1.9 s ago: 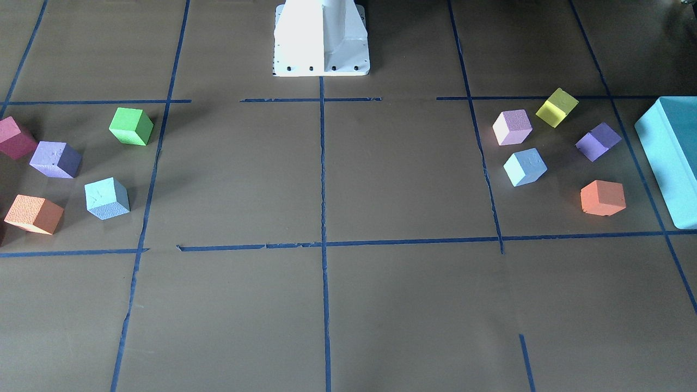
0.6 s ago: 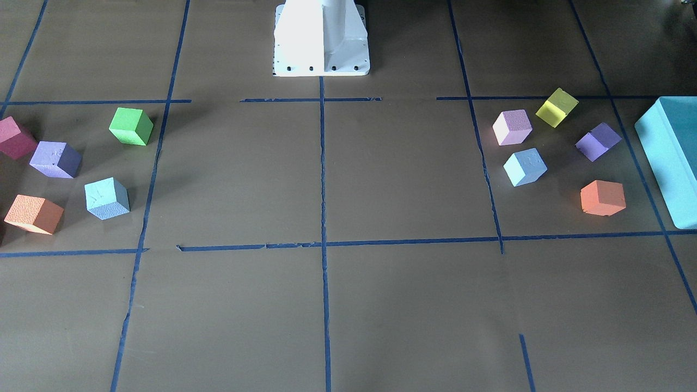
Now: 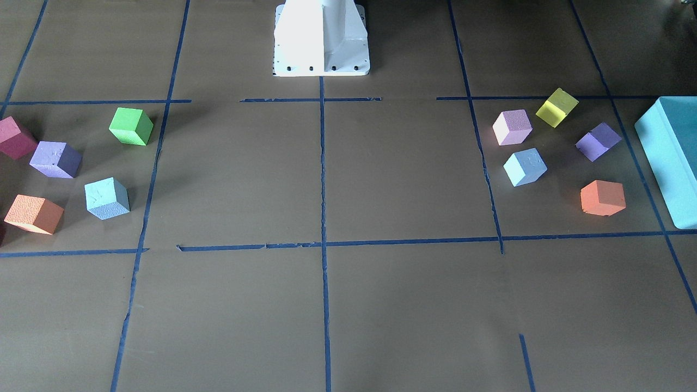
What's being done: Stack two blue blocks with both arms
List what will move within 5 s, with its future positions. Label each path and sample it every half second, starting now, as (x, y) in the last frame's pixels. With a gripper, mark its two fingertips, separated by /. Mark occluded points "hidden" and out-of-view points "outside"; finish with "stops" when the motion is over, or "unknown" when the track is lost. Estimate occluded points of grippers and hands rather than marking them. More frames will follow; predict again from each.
light blue block: (107, 198) (107, 198) (107, 198) (107, 198) (107, 198) (107, 198) (109, 199) (124, 201) (138, 204) (223, 200) (333, 193)
robot's right gripper: outside outside (0, 185)/outside (76, 190)/(35, 196) (108, 191)/(68, 199) (124, 190)/(84, 199) (128, 193)/(88, 201) (121, 199)/(95, 204) (141, 203)/(116, 208) (247, 189)/(221, 192) (345, 195)/(321, 194)

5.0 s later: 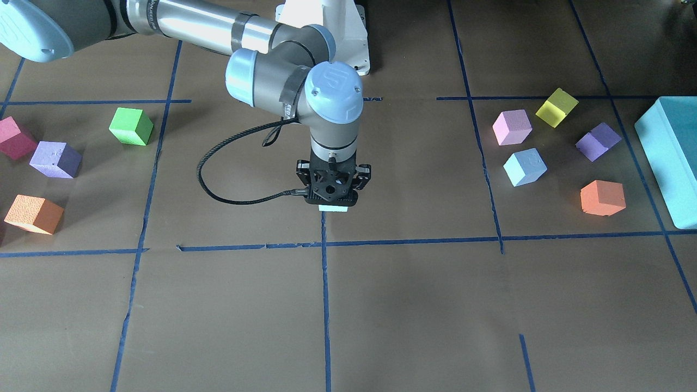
robot's left gripper: outside outside outside outside outside outside outside outside/(663, 118) (620, 129)/(580, 134) (568, 156)/(532, 163) (556, 164)/(522, 171)
robot's right gripper: (343, 195)/(320, 193) (355, 199)/(333, 197) (345, 201)/(323, 199) (338, 201)/(315, 198) (345, 199)/(306, 195) (345, 192)/(303, 188) (328, 156)/(278, 153) (232, 167)/(176, 169) (92, 187)/(28, 197) outside outside

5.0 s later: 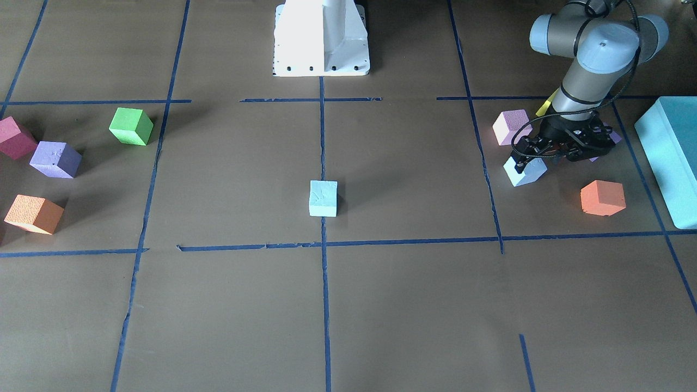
light blue block: (525, 167) (525, 167) (523, 162) (509, 156) (462, 155) (418, 161) (378, 171) (340, 181) (328, 183) (320, 187) (322, 186)
robot's left gripper: (556, 164)/(522, 171) (547, 163)/(513, 170) (537, 163)/(516, 167) (528, 147)/(507, 151) (476, 142)/(452, 146) (410, 162)/(384, 164) (365, 172)/(339, 173) (340, 179)/(316, 177) (336, 182)/(313, 180) (334, 188)/(311, 186) (338, 188)/(315, 186)

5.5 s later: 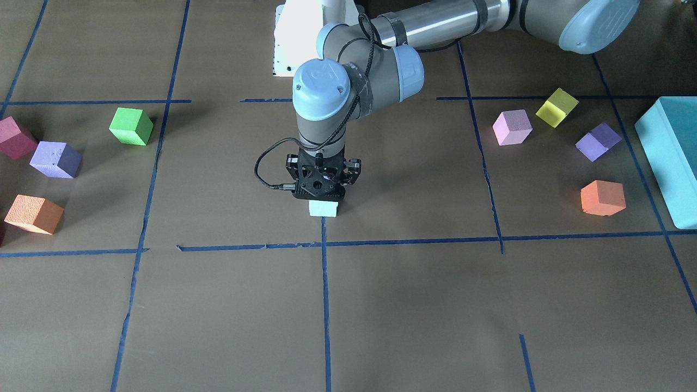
robot's left gripper: (342, 186)/(311, 183) (345, 182)/(304, 179) (351, 155)/(306, 152) (424, 128)/(377, 123) (573, 141)/(521, 133) outside/(670, 119) outside outside stops

